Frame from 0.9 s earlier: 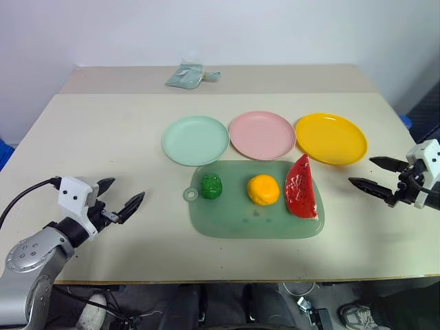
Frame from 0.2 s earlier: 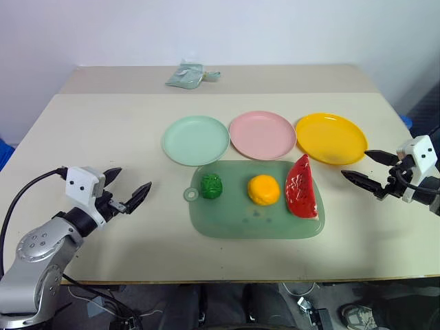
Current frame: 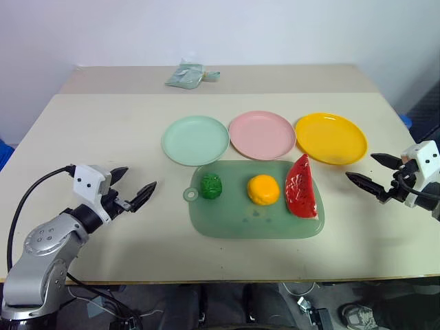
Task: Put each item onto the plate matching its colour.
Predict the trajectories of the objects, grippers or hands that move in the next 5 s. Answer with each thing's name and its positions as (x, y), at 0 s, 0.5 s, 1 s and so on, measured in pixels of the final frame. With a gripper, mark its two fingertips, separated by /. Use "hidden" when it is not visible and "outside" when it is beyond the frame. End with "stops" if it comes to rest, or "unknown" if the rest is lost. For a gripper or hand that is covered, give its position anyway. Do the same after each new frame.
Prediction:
small green vegetable: (211, 186) (211, 186) (211, 186) (183, 128) (188, 128) (191, 132) stops
round yellow-orange fruit: (263, 190) (263, 190) (263, 190) (263, 190) (267, 190) (267, 190) (267, 190) (267, 190) (267, 176) (309, 153) (341, 143)
left gripper: (129, 168)/(157, 181) (190, 157)/(206, 184) (204, 171)/(214, 196) (177, 121)/(192, 135) (184, 121)/(200, 133) (172, 113)/(194, 129) (196, 149)/(214, 173) (212, 165)/(227, 194) (214, 168)/(229, 198) stops
right gripper: (371, 155)/(345, 173) (333, 131)/(313, 157) (280, 160)/(265, 191) (272, 160)/(256, 190) (277, 157)/(259, 185) (279, 161)/(261, 188) (311, 153)/(293, 179) (285, 167)/(269, 194) (273, 161)/(259, 185) (308, 139)/(295, 157) (340, 121)/(320, 139)

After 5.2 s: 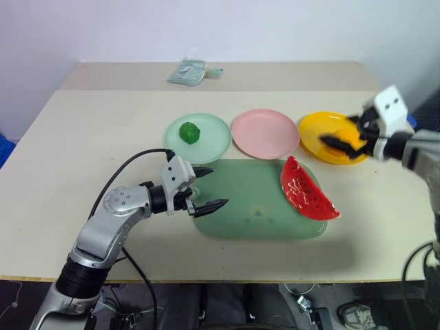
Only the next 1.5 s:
red watermelon slice: (306, 192) (292, 175) (275, 154) (258, 133)
left gripper: (214, 170)/(229, 200) (207, 168)/(224, 197) (199, 167)/(217, 195) (192, 166)/(210, 192)
right gripper: (346, 118)/(319, 138) (308, 141)/(287, 160) (286, 130)/(269, 148) (265, 120)/(252, 135)

